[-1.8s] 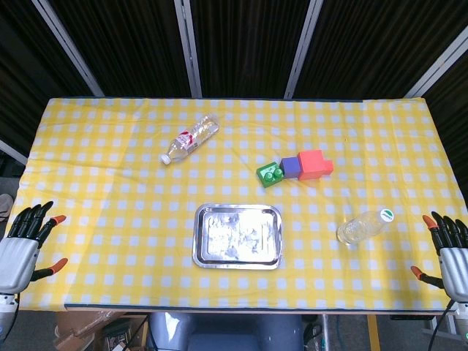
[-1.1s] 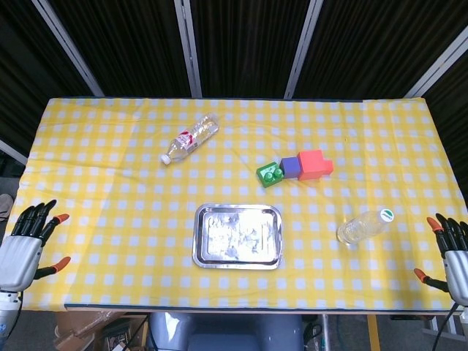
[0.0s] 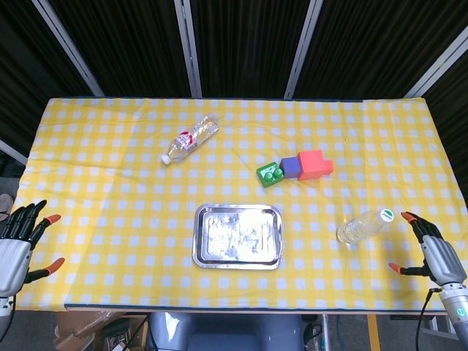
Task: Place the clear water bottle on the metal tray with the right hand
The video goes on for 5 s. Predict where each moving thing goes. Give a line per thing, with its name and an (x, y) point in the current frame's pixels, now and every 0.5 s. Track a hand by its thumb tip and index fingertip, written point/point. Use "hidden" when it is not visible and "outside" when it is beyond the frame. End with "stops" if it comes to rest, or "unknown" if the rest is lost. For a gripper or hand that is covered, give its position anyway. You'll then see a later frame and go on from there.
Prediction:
clear water bottle with green and white cap: (363, 227) (361, 227) (360, 230) (361, 232) (354, 228) (327, 228) (295, 225) (279, 207) (285, 202) (292, 219) (291, 220)
left robot hand: (64, 259)/(61, 216) (66, 259)/(63, 217) (68, 260)/(66, 217) (71, 261)/(70, 218) (71, 261)/(69, 219) (68, 260)/(66, 218) stops
right robot hand: (389, 264)/(401, 213) (366, 257)/(376, 208) (350, 250)/(357, 211) (347, 243)/(352, 220) (338, 238)/(343, 216) (313, 241)/(315, 217) (283, 240)/(284, 215) (266, 224)/(265, 197) (272, 219)/(271, 190) (280, 237)/(279, 211) (279, 238)/(278, 211)

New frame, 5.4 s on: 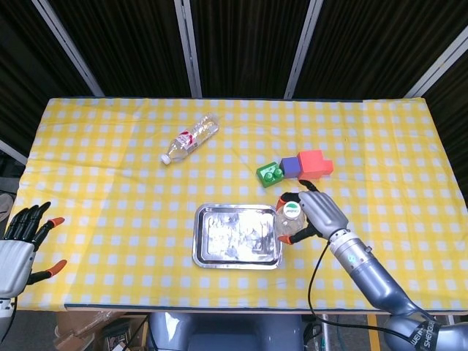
clear water bottle with green and white cap: (290, 221) (325, 209) (350, 204) (310, 222) (329, 214) (314, 227) (285, 246) (260, 244) (255, 232) (257, 231) (260, 233)
right robot hand: (278, 238)/(276, 211) (311, 224)/(313, 198) (335, 218)/(338, 195) (298, 239)/(296, 214) (315, 230)/(316, 205) (301, 242)/(302, 217) (275, 261)/(273, 237) (250, 260)/(248, 236) (246, 246)/(245, 222) (248, 243)/(246, 222) (250, 247)/(248, 224)

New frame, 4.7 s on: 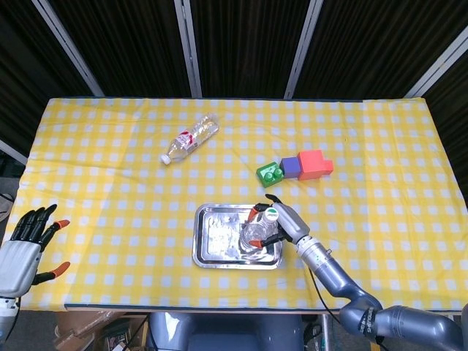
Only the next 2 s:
clear water bottle with green and white cap: (258, 230) (261, 235) (259, 240) stops
right robot hand: (249, 243)/(248, 221) (251, 249)/(249, 227) (252, 260)/(243, 222) (265, 252)/(258, 207) (317, 242)/(313, 195)

